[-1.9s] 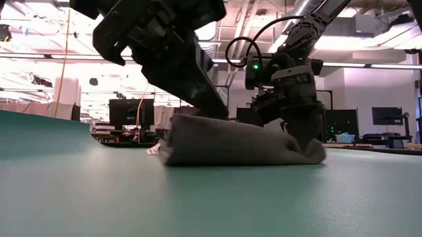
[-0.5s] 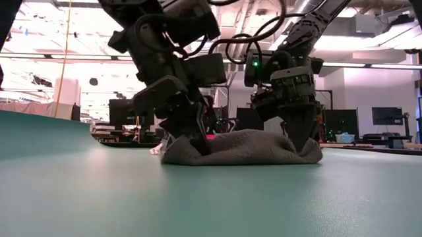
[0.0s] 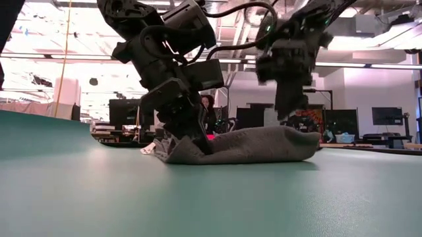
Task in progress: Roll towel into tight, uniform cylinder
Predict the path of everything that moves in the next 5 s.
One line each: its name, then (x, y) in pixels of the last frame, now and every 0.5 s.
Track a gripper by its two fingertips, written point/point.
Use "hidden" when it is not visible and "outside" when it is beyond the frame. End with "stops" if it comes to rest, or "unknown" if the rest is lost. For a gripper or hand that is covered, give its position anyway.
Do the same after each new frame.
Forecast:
gray towel: (236, 145) (236, 145) (235, 145) (234, 145) (234, 145) (236, 147) (237, 147) (237, 147) (235, 146) (232, 148) (225, 146)
left gripper: (210, 154)/(204, 151) (210, 154)/(204, 151) (210, 154)/(204, 151) (210, 154)/(204, 151) (210, 154)/(204, 151) (210, 154)/(204, 151) (210, 154)/(204, 151) (210, 154)/(204, 151) (210, 154)/(204, 151) (210, 154)/(204, 151) (191, 140)/(187, 136)
right gripper: (282, 120)/(286, 117) (311, 121)/(307, 116) (300, 118)/(298, 113) (290, 115)/(288, 110) (288, 126)/(285, 122) (300, 139)/(293, 135) (297, 123)/(293, 119) (304, 120)/(301, 116) (300, 131)/(295, 127) (291, 145)/(284, 139) (283, 151)/(277, 146)

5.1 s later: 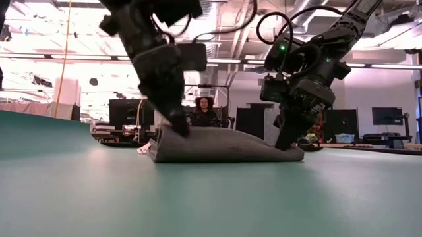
left gripper: (187, 136)/(183, 132) (225, 92)/(218, 92) (206, 142)/(198, 139) (185, 101)/(169, 101) (189, 107)/(171, 108) (183, 141)/(165, 149) (185, 143)/(165, 151) (174, 111)/(162, 112) (190, 81)/(154, 115) (194, 101)/(154, 129) (184, 134)/(160, 138)

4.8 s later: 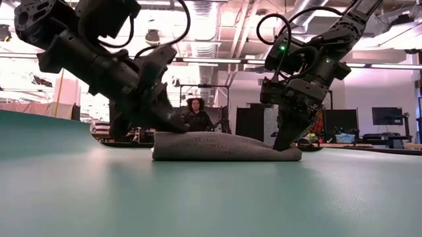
left gripper: (187, 131)/(158, 134) (179, 140)/(162, 143) (176, 145)/(165, 149) (189, 116)/(165, 123) (205, 119)/(183, 124) (202, 135)/(187, 138) (196, 142)/(185, 145) (191, 143)/(183, 146) stops
right gripper: (278, 151)/(274, 147) (277, 151)/(273, 147) (277, 151)/(272, 147) (276, 151)/(271, 147) (276, 151)/(271, 147) (276, 151)/(271, 147) (276, 149)/(272, 145) (279, 140)/(274, 138) (288, 127)/(278, 124) (282, 157)/(270, 144) (277, 156)/(273, 146)

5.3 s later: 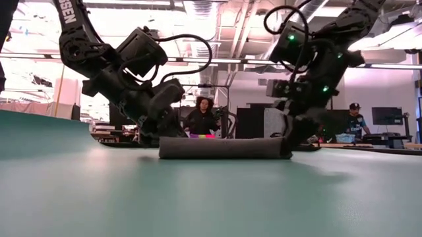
gray towel: (225, 148) (231, 146) (228, 143) (229, 140) (229, 138) (229, 138) (229, 141) (231, 146) (231, 147) (243, 145) (244, 146)
left gripper: (187, 142)/(179, 146) (183, 140)/(177, 145) (178, 140)/(174, 145) (165, 142)/(157, 146) (141, 144)/(112, 142) (185, 102)/(147, 101) (194, 118)/(173, 116) (183, 135)/(173, 134) (174, 141)/(168, 144) (185, 144)/(178, 148) (185, 144)/(178, 148)
right gripper: (284, 156)/(280, 146) (296, 150)/(293, 142) (289, 144)/(288, 138) (291, 149)/(290, 142) (291, 149)/(290, 142) (291, 149)/(290, 142) (291, 149)/(290, 142) (291, 149)/(290, 142) (291, 150)/(290, 143) (300, 142)/(297, 136) (299, 140)/(295, 135)

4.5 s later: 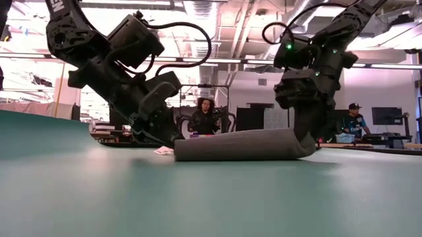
gray towel: (243, 145) (244, 146) (245, 147) (243, 147) (239, 147) (239, 147) (238, 149) (238, 148) (237, 149) (235, 150) (233, 149)
left gripper: (185, 144)/(178, 148) (185, 144)/(178, 148) (185, 144)/(178, 148) (187, 132)/(174, 134) (191, 112)/(166, 111) (221, 125)/(191, 126) (236, 144)/(216, 142) (233, 149)/(218, 145) (233, 149)/(218, 145) (229, 139)/(211, 141) (214, 129)/(195, 135)
right gripper: (300, 142)/(297, 136) (299, 140)/(295, 135) (298, 138)/(293, 135) (297, 141)/(291, 138) (296, 148)/(289, 143) (295, 149)/(289, 144) (290, 135)/(284, 131) (290, 118)/(279, 113) (304, 139)/(282, 129) (298, 160)/(285, 145) (291, 158)/(288, 146)

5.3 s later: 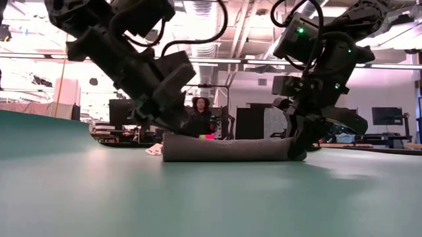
gray towel: (233, 149) (236, 148) (238, 142) (235, 146) (231, 147) (229, 141) (229, 140) (228, 140) (228, 141) (229, 144) (229, 146)
left gripper: (199, 137)/(185, 137) (191, 141)/(179, 144) (188, 140)/(177, 145) (186, 140)/(176, 145) (184, 140)/(172, 146) (179, 149)/(169, 146) (190, 124)/(157, 122) (194, 112)/(159, 111) (190, 126)/(176, 122) (186, 134)/(175, 132) (182, 141)/(173, 141)
right gripper: (291, 158)/(288, 146) (298, 152)/(294, 140) (297, 133)/(291, 125) (294, 144)/(289, 136) (288, 144)/(283, 138) (285, 146)/(280, 139) (284, 146)/(280, 140) (284, 146)/(280, 140) (284, 146)/(280, 140) (283, 147)/(278, 140) (280, 145)/(276, 138)

